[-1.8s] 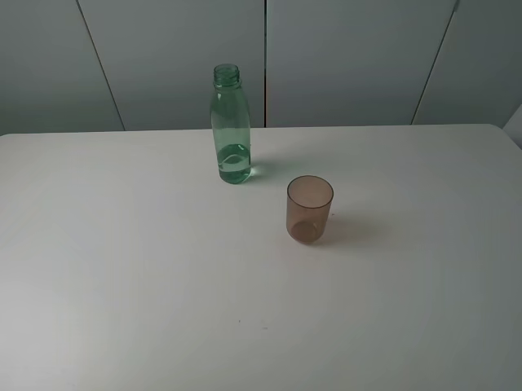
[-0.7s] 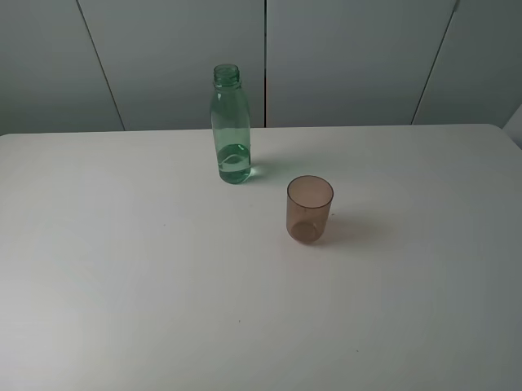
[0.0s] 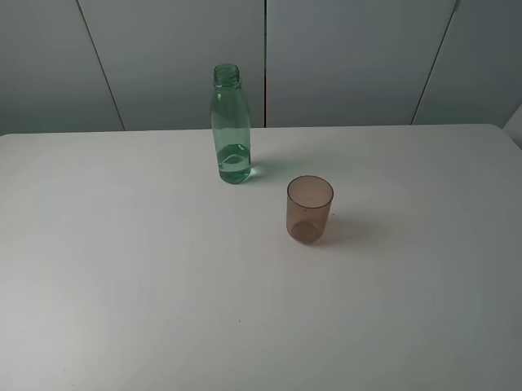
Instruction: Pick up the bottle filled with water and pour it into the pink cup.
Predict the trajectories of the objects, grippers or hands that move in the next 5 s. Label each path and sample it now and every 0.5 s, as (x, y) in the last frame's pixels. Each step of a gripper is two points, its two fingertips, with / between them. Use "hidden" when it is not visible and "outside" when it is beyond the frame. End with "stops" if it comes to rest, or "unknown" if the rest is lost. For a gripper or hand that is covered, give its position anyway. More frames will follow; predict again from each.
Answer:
black robot gripper: outside outside outside outside (161, 186)/(147, 161) (183, 189)/(170, 171) (206, 179)/(179, 160) (226, 167)/(190, 146) (237, 163)/(203, 143) (246, 160)/(212, 140) (250, 153)/(216, 134)

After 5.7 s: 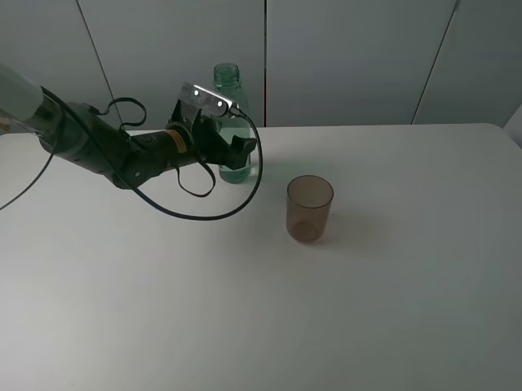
green transparent bottle: (232, 125) (232, 124) (232, 123) (233, 123) (234, 123) (247, 102) (268, 127) (269, 133) stops
black robot gripper: (255, 143)/(221, 125) (258, 142)/(224, 124) (262, 141)/(227, 124) (262, 139)/(230, 123) (258, 135)/(233, 122) (268, 122)/(247, 100) (274, 143)/(263, 103) (267, 151)/(274, 108) (260, 151)/(280, 111) (257, 148)/(283, 113) (255, 146)/(284, 114)

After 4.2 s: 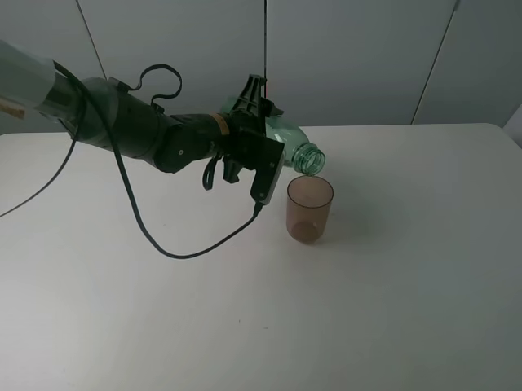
green transparent bottle: (267, 134) (267, 135) (267, 133) (268, 129) (270, 121) (276, 113) (285, 106) (295, 99) (297, 94) (295, 78) (266, 84)
black robot gripper: (258, 149)/(282, 112) (256, 147)/(283, 114) (255, 144)/(285, 113) (256, 139)/(286, 107) (258, 128)/(291, 99) (266, 117)/(298, 92) (275, 106)/(309, 86) (287, 94)/(323, 80) (289, 88)/(326, 73) (288, 85)/(316, 48) (273, 96)/(276, 66)

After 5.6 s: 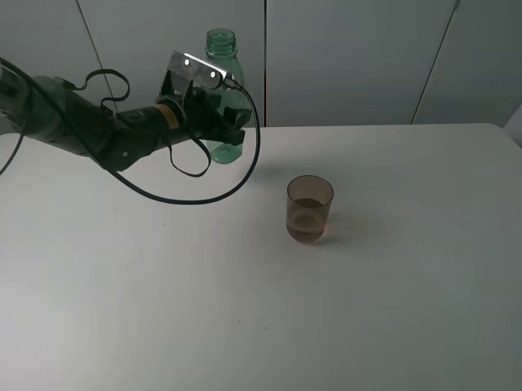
green transparent bottle: (224, 97) (233, 119) (237, 126) (236, 127) (235, 128) (233, 130) stops
black robot gripper: (250, 113)/(220, 98) (257, 132)/(230, 118) (261, 139)/(233, 124) (264, 144)/(229, 126) (261, 152)/(221, 126) (255, 162)/(214, 132) (237, 169)/(195, 132) (184, 168)/(141, 121) (43, 172)/(27, 138) outside outside

